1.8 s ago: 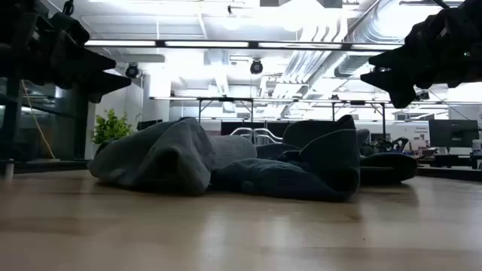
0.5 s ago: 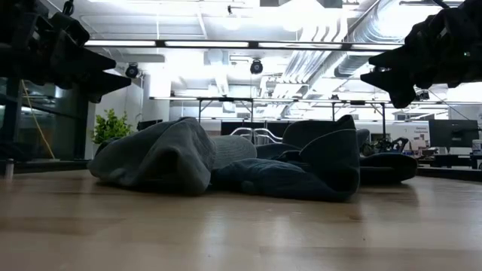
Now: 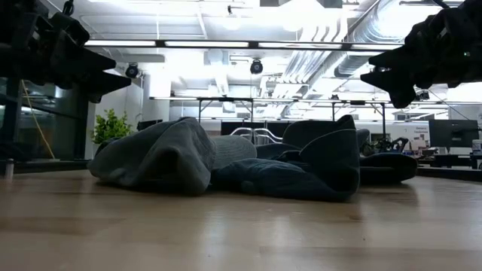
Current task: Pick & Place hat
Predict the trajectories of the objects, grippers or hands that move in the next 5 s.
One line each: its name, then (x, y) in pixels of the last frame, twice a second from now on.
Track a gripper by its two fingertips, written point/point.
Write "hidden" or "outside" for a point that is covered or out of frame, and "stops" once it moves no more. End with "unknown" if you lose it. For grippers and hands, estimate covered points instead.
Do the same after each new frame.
gray cap: (172, 157) (172, 157) (172, 157) (172, 157) (172, 157) (172, 157) (172, 157) (172, 157) (172, 157) (172, 157) (149, 155)
robot's right gripper: (370, 63)/(361, 78) (370, 63)/(361, 78) (366, 66)/(360, 81) (366, 56)/(360, 76) (366, 66)/(361, 84) (368, 70)/(361, 86) (377, 81)/(374, 103) (370, 101)/(384, 125) (360, 117)/(379, 141) (337, 133)/(356, 157) (343, 138)/(347, 144)

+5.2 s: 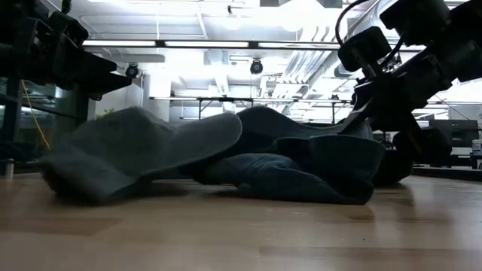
navy blue cap: (290, 158) (277, 135) (279, 83) (287, 51) (307, 56) (305, 86) (303, 115) (302, 135) (304, 143) (305, 148) (305, 150)
gray cap: (134, 154) (118, 146) (117, 143) (157, 158) stops
robot's right gripper: (341, 134)/(342, 136) (331, 104)/(331, 105) (335, 66)/(335, 66) (334, 48)/(334, 49) (341, 36)/(341, 36) (327, 64)/(327, 64) (322, 102)/(323, 102) (319, 121)/(319, 121) (318, 122)/(320, 123) stops

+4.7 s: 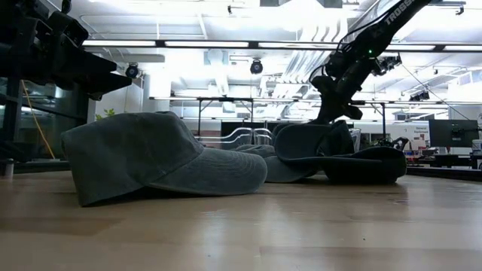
black cap: (340, 154) (340, 154) (340, 154) (340, 154) (340, 154) (340, 154) (340, 154) (341, 150) (347, 134) (352, 117) (342, 99)
robot's right gripper: (317, 121)/(320, 124) (317, 121)/(323, 125) (321, 100)/(325, 105) (322, 74)/(318, 78) (320, 81)/(312, 85) (314, 110)/(305, 110) (308, 130)/(299, 131) (308, 135)/(302, 136) (308, 135)/(308, 135) (325, 105)/(325, 105) (320, 66)/(320, 66)

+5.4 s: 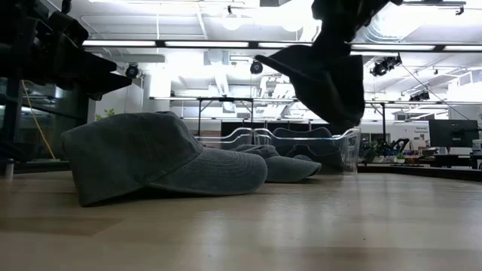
black cap: (319, 83) (307, 80) (304, 81) (301, 82) (298, 102) (296, 122) (297, 130) (298, 137) stops
robot's right gripper: (307, 58)/(307, 58) (301, 58)/(302, 58) (301, 57)/(301, 57) (306, 59)/(306, 59) (308, 81)/(308, 81) (313, 101)/(313, 101) (318, 109)/(318, 110) (311, 119)/(311, 119) (308, 120)/(312, 122) (305, 118)/(315, 124) (321, 100)/(330, 107)

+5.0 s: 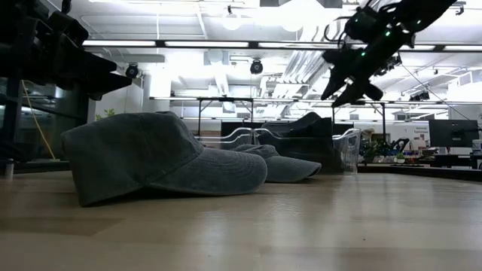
robot's left gripper: (131, 83)/(116, 69) (130, 83)/(116, 69) (131, 83)/(116, 69) (131, 83)/(116, 69) (131, 83)/(116, 69) (130, 83)/(116, 69) (131, 83)/(116, 69) (130, 83)/(115, 67) (126, 83)/(110, 57) (126, 89)/(117, 58) (124, 101)/(127, 67)
robot's right gripper: (322, 99)/(331, 106) (338, 86)/(338, 94) (365, 80)/(357, 91) (373, 38)/(359, 52) (378, 30)/(362, 45) stops

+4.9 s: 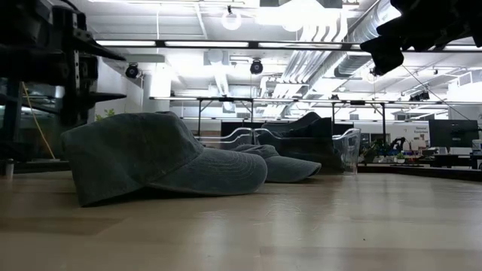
robot's left gripper: (124, 98)/(126, 64) (119, 118)/(128, 85) (91, 127)/(102, 108) (83, 146)/(101, 131) (86, 155)/(110, 134) (87, 166)/(118, 138) (93, 162)/(123, 132) (104, 162)/(131, 132) (119, 158)/(141, 130) (126, 149)/(134, 139) (134, 138)/(134, 138)

